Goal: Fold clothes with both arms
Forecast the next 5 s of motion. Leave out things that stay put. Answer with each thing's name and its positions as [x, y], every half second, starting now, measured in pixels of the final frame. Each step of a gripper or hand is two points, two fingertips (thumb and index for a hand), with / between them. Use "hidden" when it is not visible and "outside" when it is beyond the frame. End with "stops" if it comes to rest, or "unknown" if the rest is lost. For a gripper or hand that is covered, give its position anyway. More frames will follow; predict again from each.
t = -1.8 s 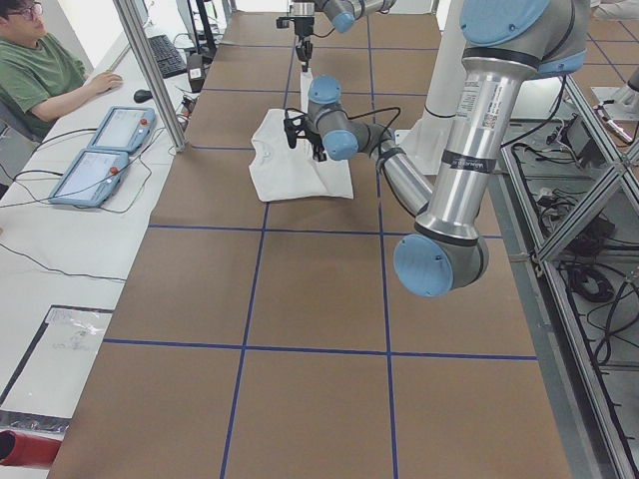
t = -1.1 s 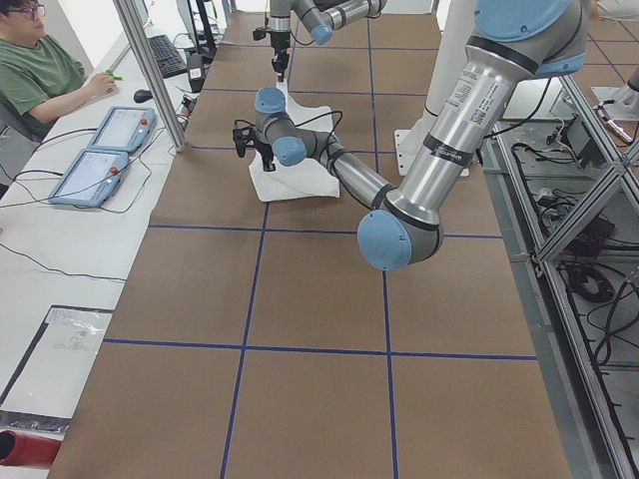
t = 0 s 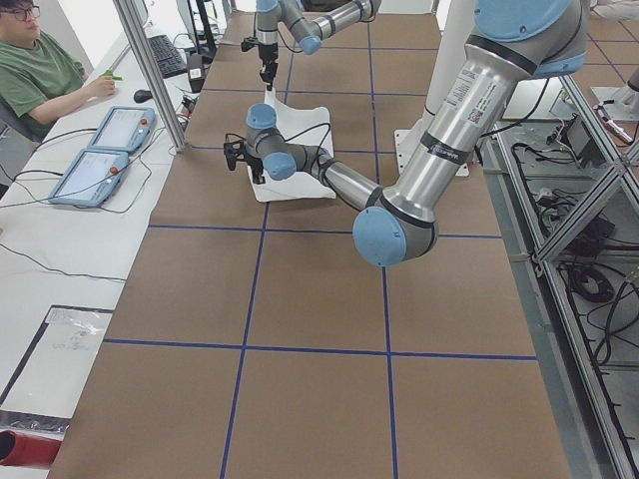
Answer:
robot's left gripper: [256, 181]/[256, 180] [256, 180]/[255, 174] [255, 188]/[250, 167] [255, 180]/[252, 158] [259, 175]/[257, 152] [260, 166]/[258, 143] stops
robot's right gripper: [270, 91]/[270, 90] [269, 93]/[271, 91] [265, 91]/[271, 83] [274, 85]/[278, 77] [296, 100]/[301, 92] [298, 103]/[303, 94] [308, 104]/[313, 95] [320, 115]/[324, 105] [323, 116]/[327, 109] [324, 113]/[324, 113] [323, 108]/[323, 108]

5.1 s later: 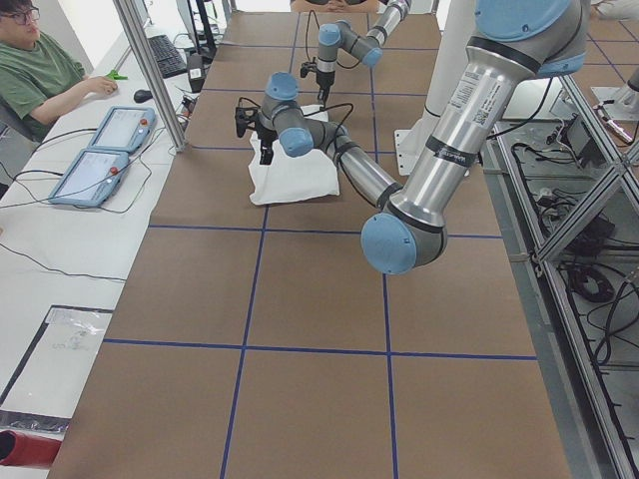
white shirt: [294, 155] [307, 143] [320, 131] [333, 122] [346, 121] [354, 120] stops
robot's left gripper: [262, 163]/[261, 140] [263, 164]/[261, 140] [263, 164]/[262, 141] [263, 164]/[262, 140] [264, 164]/[262, 140] [284, 159]/[282, 136] [325, 155]/[319, 134] [350, 162]/[343, 143] [355, 168]/[347, 151] [354, 167]/[348, 154] [351, 160]/[350, 158]
robot's right gripper: [324, 107]/[324, 106] [335, 96]/[335, 96] [360, 92]/[360, 92] [390, 95]/[390, 94] [408, 95]/[408, 93] [386, 90]/[388, 83] [347, 73]/[354, 69] [333, 67]/[340, 64] stops

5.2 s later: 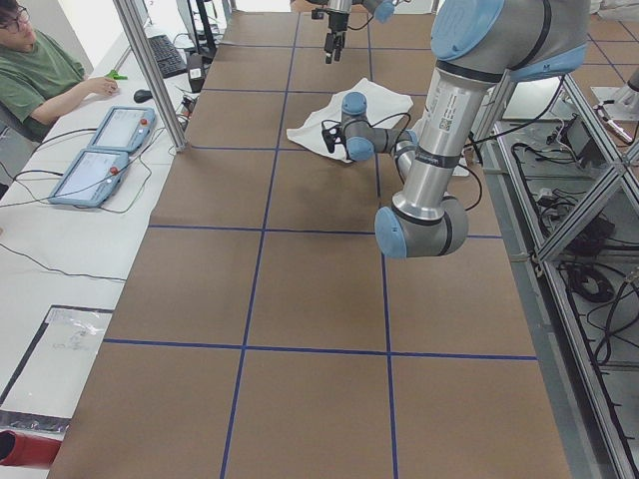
white shirt: [353, 120] [338, 131] [322, 141] [310, 146] [297, 150] stops
robot's left gripper: [348, 158]/[347, 157] [320, 162]/[319, 160] [286, 169]/[286, 168] [252, 173]/[252, 172] [238, 168]/[238, 167] [236, 170]/[234, 157] [226, 170]/[225, 149] [234, 179]/[235, 156] [252, 166]/[255, 141] [258, 153]/[263, 127] [259, 150]/[264, 124]
robot's right gripper: [328, 64]/[336, 61] [324, 60]/[332, 58] [321, 59]/[330, 57] [320, 58]/[328, 56] [318, 58]/[327, 55] [316, 58]/[325, 56] [312, 62]/[319, 58] [292, 82]/[299, 75] [272, 107]/[277, 95] [259, 122]/[262, 107] [254, 129]/[257, 114]

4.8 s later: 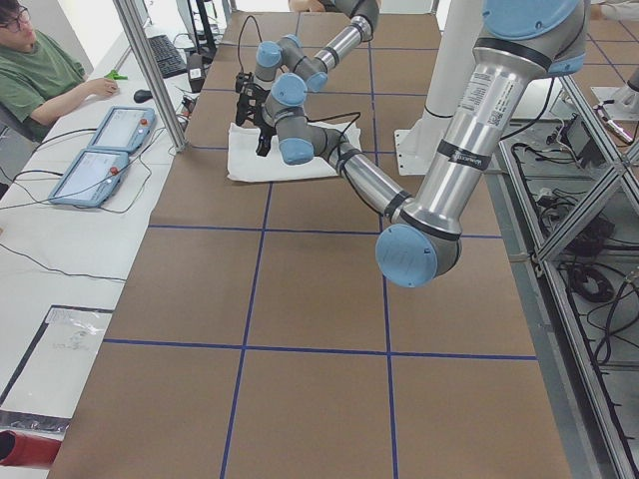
human hand: [109, 79]/[118, 85] [109, 79]/[118, 85] [108, 78]/[117, 84] [108, 76]/[116, 82] [107, 75]/[115, 80] [105, 72]/[112, 77] stops
robot's right gripper: [255, 127]/[258, 112] [252, 132]/[255, 117] [252, 134]/[254, 118] [252, 132]/[253, 116] [250, 127]/[250, 111] [254, 121]/[253, 105] [253, 119]/[252, 103] [254, 123]/[253, 108] [266, 128]/[264, 112] [274, 129]/[272, 113] [279, 126]/[277, 110]

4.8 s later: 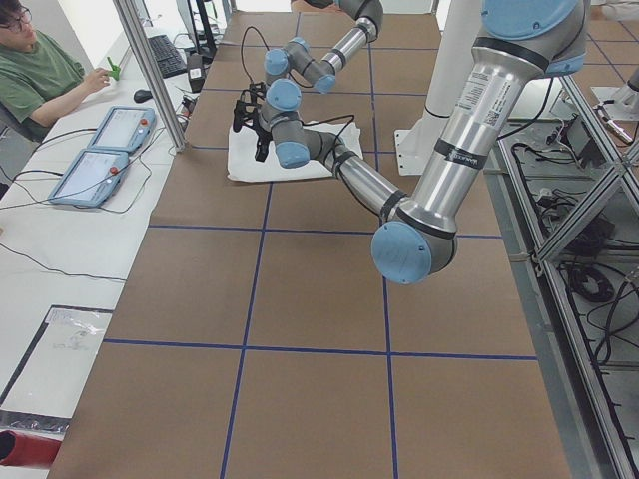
robot's right gripper: [277, 127]/[275, 111] [282, 123]/[280, 107] [285, 121]/[282, 105] [287, 123]/[284, 108] [296, 125]/[292, 110] [305, 125]/[301, 109] [307, 126]/[302, 111] [310, 128]/[305, 112] [313, 124]/[308, 109] [322, 112]/[317, 98] [324, 110]/[319, 96]

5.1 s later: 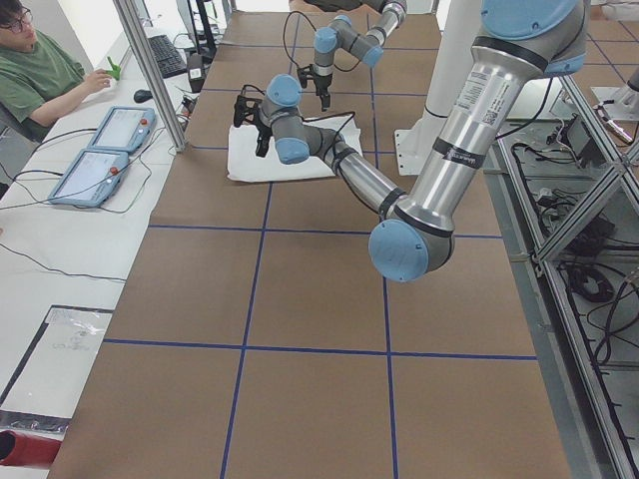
robot's left gripper: [259, 152]/[263, 127] [285, 156]/[285, 130] [329, 158]/[321, 135] [363, 163]/[351, 145] [368, 170]/[357, 153] [365, 172]/[354, 156] [361, 171]/[353, 159] [357, 168]/[352, 161] [356, 158]/[356, 157] stops
robot's right gripper: [324, 109]/[319, 95] [326, 102]/[321, 89] [328, 96]/[324, 85] [328, 94]/[325, 84] [326, 91]/[324, 82] [324, 91]/[322, 82] [324, 91]/[322, 82] [323, 92]/[322, 82] [325, 96]/[324, 86] [337, 110]/[341, 100] [346, 125]/[354, 113]

